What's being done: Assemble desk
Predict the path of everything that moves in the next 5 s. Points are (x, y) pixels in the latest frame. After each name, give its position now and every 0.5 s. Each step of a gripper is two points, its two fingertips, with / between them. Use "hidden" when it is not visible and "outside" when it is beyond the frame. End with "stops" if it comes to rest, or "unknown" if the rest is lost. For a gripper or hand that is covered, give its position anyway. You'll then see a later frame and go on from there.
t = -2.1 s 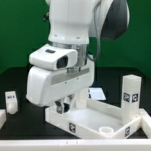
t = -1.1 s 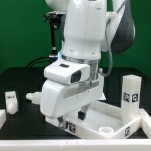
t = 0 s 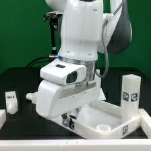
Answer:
white desk top: (93, 118) (88, 120) (86, 122) (94, 123) (91, 124) (96, 124) (102, 125) (101, 126) stops
gripper: (67, 125)/(71, 123) (73, 128)/(75, 127) (73, 131)/(74, 129) (86, 131)/(86, 129) (82, 129)/(82, 128) (93, 133)/(93, 132) (102, 137)/(102, 135) (99, 136)/(98, 132) (91, 110)/(99, 103) (76, 92)/(89, 86) (63, 69)/(78, 65)

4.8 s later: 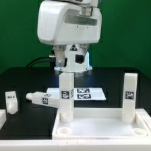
white desk leg: (46, 100) (46, 100) (46, 100) (46, 100) (46, 100) (46, 100) (45, 100) (43, 100) (42, 99) stops
gripper: (63, 66)/(78, 63) (62, 68)/(76, 65) (44, 70)/(59, 66) (40, 74)/(55, 69) (40, 86)/(53, 80) (42, 98)/(55, 91) (36, 104)/(50, 97) (37, 101)/(44, 98) (35, 99)/(45, 99) (40, 98)/(48, 100) (36, 93)/(50, 96)

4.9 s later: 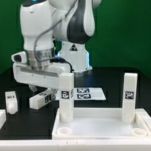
white desk leg: (42, 99) (42, 99) (42, 99) (42, 99) (42, 99) (42, 98) (36, 92) (28, 83) (23, 82) (54, 68) (65, 73)
gripper: (39, 97)/(49, 99) (26, 87)/(43, 88) (29, 89)/(46, 90) (30, 90)/(46, 91) (32, 96)/(47, 99) (36, 97)/(42, 98) (30, 81)/(38, 81) (21, 80)/(29, 79) (16, 77)/(26, 76) (46, 59)/(60, 58) (61, 62)/(74, 61)

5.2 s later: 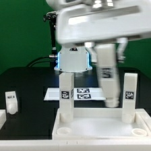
white desk leg: (108, 75) (122, 78) (133, 86) (140, 95) (142, 102) (143, 107) (144, 108) (144, 109) stops
gripper: (101, 63)/(116, 62) (114, 66)/(129, 65) (129, 76)/(143, 75) (134, 85)/(148, 84) (135, 91)/(149, 91) (138, 96)/outside (139, 96)/outside (130, 91)/outside (127, 88)/outside (131, 91)/outside (139, 91)/outside

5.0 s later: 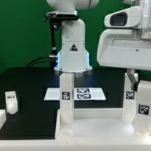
white desk leg: (143, 109) (143, 109) (143, 108) (142, 108) (140, 108) stops
gripper: (139, 91)/outside (140, 89)/(150, 92) (144, 88)/(148, 90) (136, 88)/outside (127, 89)/outside (127, 89)/outside (137, 89)/(150, 91) (137, 91)/(144, 93) (137, 91)/(144, 93) (134, 90)/(148, 95) (138, 93)/(150, 95)

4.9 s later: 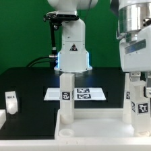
white desk leg: (140, 109) (140, 109) (140, 109) (140, 109) (140, 109) (140, 109) (141, 109) (144, 109) (145, 109) (143, 109) (143, 109)
gripper: (138, 92)/(150, 96) (142, 94)/outside (122, 94)/outside (121, 95)/outside (126, 89)/outside (125, 94)/outside (134, 94)/(149, 94) (137, 93)/(148, 96) (147, 92)/outside (137, 93)/outside (132, 93)/outside

